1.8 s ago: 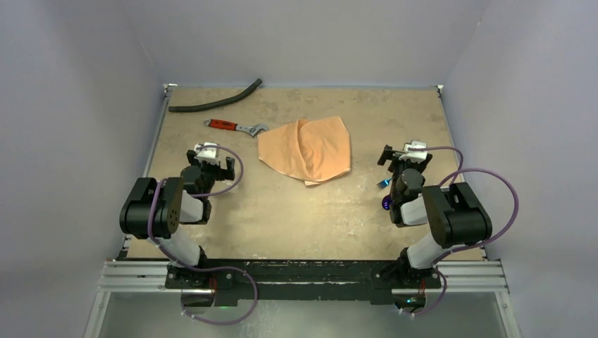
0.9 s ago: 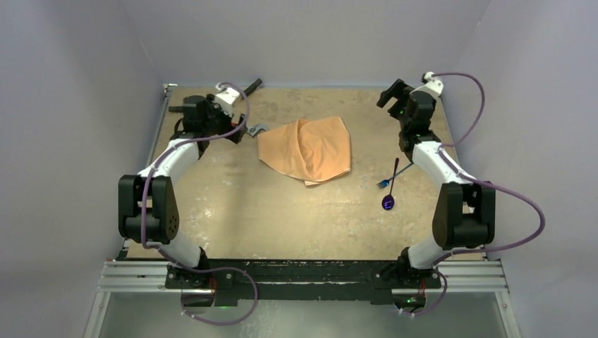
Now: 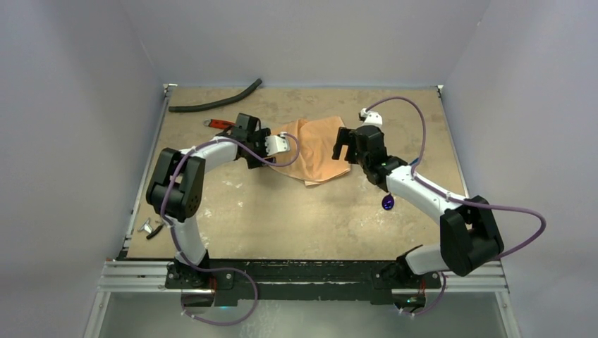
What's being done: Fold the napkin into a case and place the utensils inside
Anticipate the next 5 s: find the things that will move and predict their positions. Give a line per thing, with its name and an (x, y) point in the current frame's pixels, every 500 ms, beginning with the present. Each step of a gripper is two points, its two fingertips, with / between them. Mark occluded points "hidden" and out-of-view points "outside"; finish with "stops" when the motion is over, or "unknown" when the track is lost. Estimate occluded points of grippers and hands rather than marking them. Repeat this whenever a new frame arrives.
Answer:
orange cloth napkin: (307, 150) (311, 148) (302, 145) (302, 145) (300, 144) (298, 140) (296, 109) (298, 95) (303, 90) (291, 89) (284, 136)
left gripper: (267, 149)/(264, 165) (268, 136)/(267, 141) (269, 104)/(266, 109) (268, 104)/(265, 108) (266, 101)/(263, 106) (264, 90)/(261, 95) (250, 50)/(248, 55) (247, 41)/(245, 46) (259, 29)/(257, 35) (238, 54)/(237, 61) (235, 152)/(234, 157)
right gripper: (334, 158)/(349, 163) (332, 176)/(347, 179) (307, 179)/(324, 179) (310, 182)/(323, 180) (315, 171)/(324, 173) (320, 143)/(324, 146) (331, 75)/(335, 77) (339, 57)/(344, 59) (336, 37)/(341, 39) (329, 77)/(334, 80) (293, 172)/(297, 175)

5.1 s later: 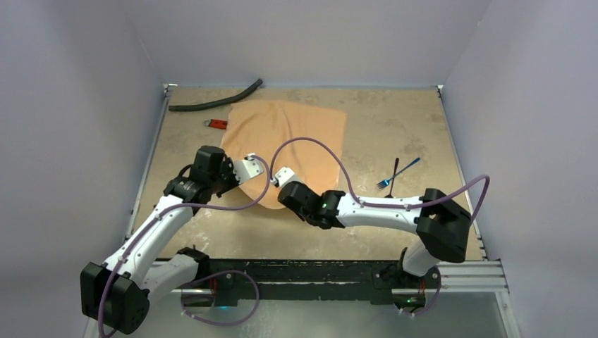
orange cloth napkin: (283, 152) (284, 165) (284, 161) (283, 158) (286, 155) (283, 169) (279, 178) (278, 176) stops
left gripper: (237, 183)/(235, 187) (235, 194)/(233, 198) (233, 193)/(231, 197) (226, 186)/(224, 190) (225, 170)/(223, 174) (218, 184)/(215, 189) (211, 189)/(207, 193) (219, 165)/(215, 168) (229, 153)/(225, 155) (233, 155)/(228, 158) (234, 163)/(225, 168)
right gripper: (281, 200)/(284, 203) (307, 235)/(311, 238) (290, 219)/(293, 222) (292, 214)/(295, 218) (313, 216)/(317, 220) (327, 224)/(331, 227) (327, 209)/(331, 212) (322, 180)/(326, 182) (321, 161)/(325, 163) (321, 160)/(327, 162) (321, 170)/(328, 173)

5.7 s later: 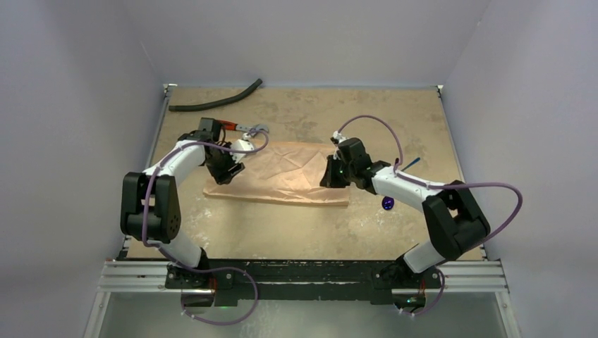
left gripper: (235, 175)/(221, 184) (227, 159)/(218, 164) (221, 145)/(215, 148) (220, 142)/(216, 144) (220, 142)/(216, 144) (220, 142)/(216, 144) (221, 141)/(217, 143) (226, 144)/(220, 146) (236, 155)/(227, 157) (257, 187)/(250, 193) (250, 190)/(245, 194)
right gripper: (320, 185)/(329, 188) (331, 164)/(339, 168) (340, 148)/(348, 152) (342, 150)/(347, 153) (343, 150)/(347, 153) (343, 149)/(347, 152) (346, 145)/(349, 147) (331, 155)/(337, 157) (315, 173)/(322, 175) (321, 204)/(326, 205) (333, 205)/(338, 206)

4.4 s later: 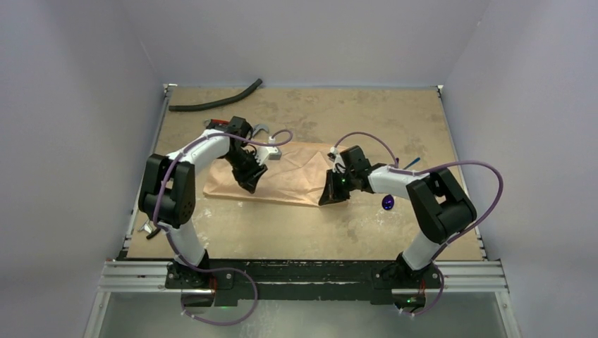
left gripper: (258, 187)/(250, 192) (250, 190)/(245, 194) (249, 189)/(244, 192) (249, 188)/(244, 192) (252, 186)/(246, 190) (267, 181)/(261, 186) (283, 194)/(277, 200) (283, 201)/(278, 205) (264, 197)/(261, 201) (239, 193)/(235, 196) (217, 185)/(214, 188)
right gripper: (319, 204)/(324, 204) (332, 205)/(338, 205) (336, 205)/(341, 206) (334, 202)/(339, 203) (343, 204)/(348, 205) stops

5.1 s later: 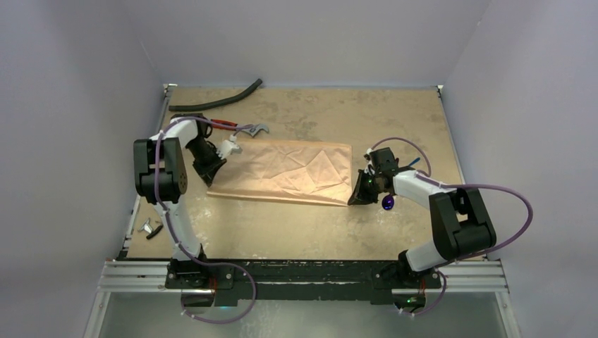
orange cloth napkin: (282, 172) (283, 172) (284, 172) (284, 172) (290, 172) (293, 171) (282, 171) (271, 172) (267, 171) stops
left gripper: (212, 183)/(208, 186) (211, 170)/(208, 173) (216, 178)/(212, 180) (217, 180)/(213, 183) (224, 184)/(221, 187) (235, 186)/(231, 188) (234, 180)/(230, 183) (233, 175)/(229, 178) stops
right gripper: (348, 204)/(352, 204) (349, 199)/(358, 202) (352, 188)/(370, 198) (349, 201)/(361, 207) (353, 197)/(357, 200) (345, 184)/(348, 186) (304, 178)/(308, 181) (263, 173)/(267, 175) (247, 185)/(251, 186) (235, 179)/(240, 180) (232, 190)/(242, 189)

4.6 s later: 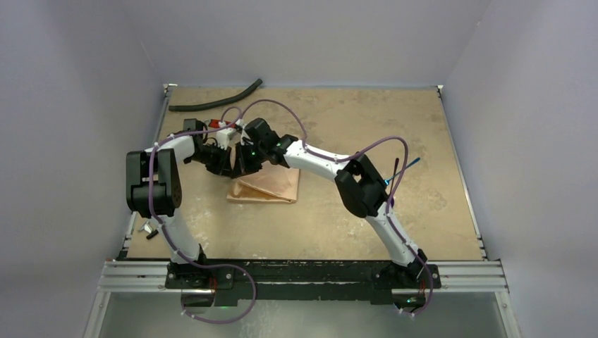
orange cloth napkin: (263, 170) (264, 170) (264, 169) (264, 169) (269, 176) (276, 184) stops
left gripper: (234, 175)/(230, 177) (229, 174)/(225, 176) (231, 171)/(227, 173) (236, 178)/(231, 182) (240, 188)/(236, 192) (242, 189)/(238, 193) (242, 188)/(239, 191) (241, 188)/(237, 191) (240, 188)/(236, 191) (243, 175)/(238, 179) (254, 160)/(246, 163)
right gripper: (232, 176)/(236, 177) (232, 194)/(244, 193) (262, 155)/(272, 155) (282, 143)/(288, 145) (294, 163)/(299, 165) (304, 174)/(308, 176) (298, 178)/(303, 179) (289, 196)/(293, 197) (279, 213)/(284, 215) (273, 210)/(278, 212) (274, 180)/(280, 181)

